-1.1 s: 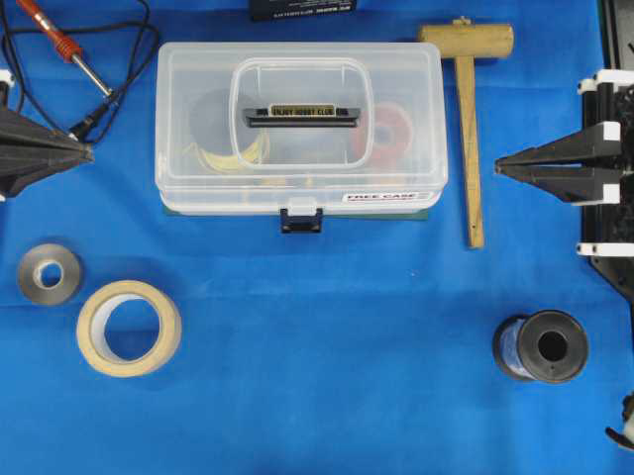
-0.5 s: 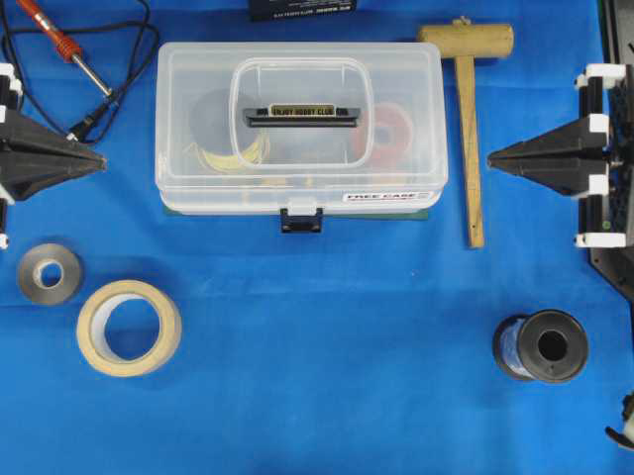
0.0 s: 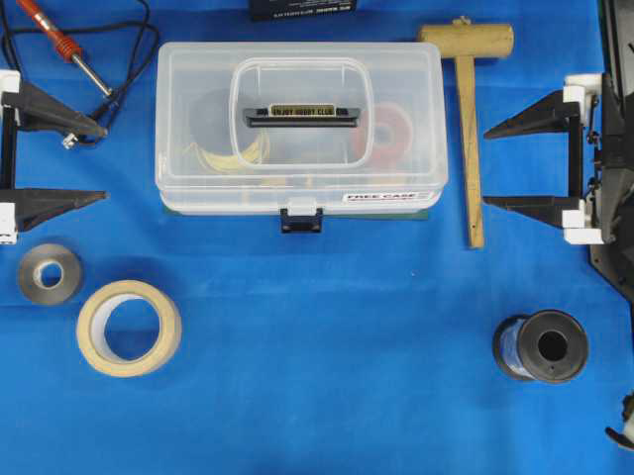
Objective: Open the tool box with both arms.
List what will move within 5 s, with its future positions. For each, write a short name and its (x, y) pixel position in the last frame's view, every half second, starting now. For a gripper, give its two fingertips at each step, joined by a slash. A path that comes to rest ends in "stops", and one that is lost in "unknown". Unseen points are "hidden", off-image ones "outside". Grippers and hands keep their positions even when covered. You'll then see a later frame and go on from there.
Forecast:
clear plastic tool box lid: (301, 123) (301, 123) (301, 123) (301, 123) (302, 118) (303, 111) (304, 108) (305, 95) (310, 72) (310, 43) (309, 25)
robot's left gripper: (108, 125)/(106, 205) (122, 114)/(133, 182) (139, 97)/(156, 160) (148, 88)/(167, 150) (146, 80)/(166, 142) (139, 63)/(159, 129) (140, 51)/(163, 116) (138, 32)/(164, 96) outside/(168, 60) outside/(167, 27) outside
robot's right gripper: (488, 206)/(491, 133) (469, 179)/(483, 118) (456, 173)/(470, 112) (443, 169)/(458, 108) (446, 163)/(461, 101) (454, 154)/(470, 89) (454, 146)/(472, 81) (453, 126)/(475, 61) (460, 97)/(487, 34) (463, 65)/(495, 4) (456, 20)/outside

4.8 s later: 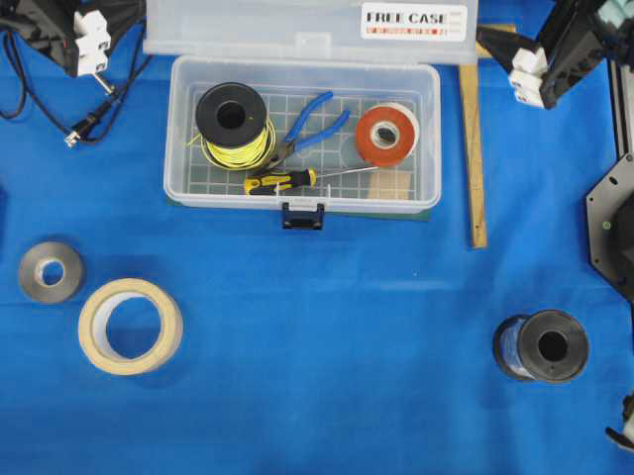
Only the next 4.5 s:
robot's left gripper: outside/(170, 6) outside outside outside outside outside/(142, 51) (149, 95)/(157, 170) (109, 111)/(114, 184) (85, 144)/(83, 215) (85, 145)/(83, 215)
robot's right gripper: (459, 37)/outside outside outside outside outside (457, 70)/(488, 11) (439, 192)/(445, 121) (492, 201)/(496, 130) (511, 212)/(515, 145) (511, 212)/(515, 146)

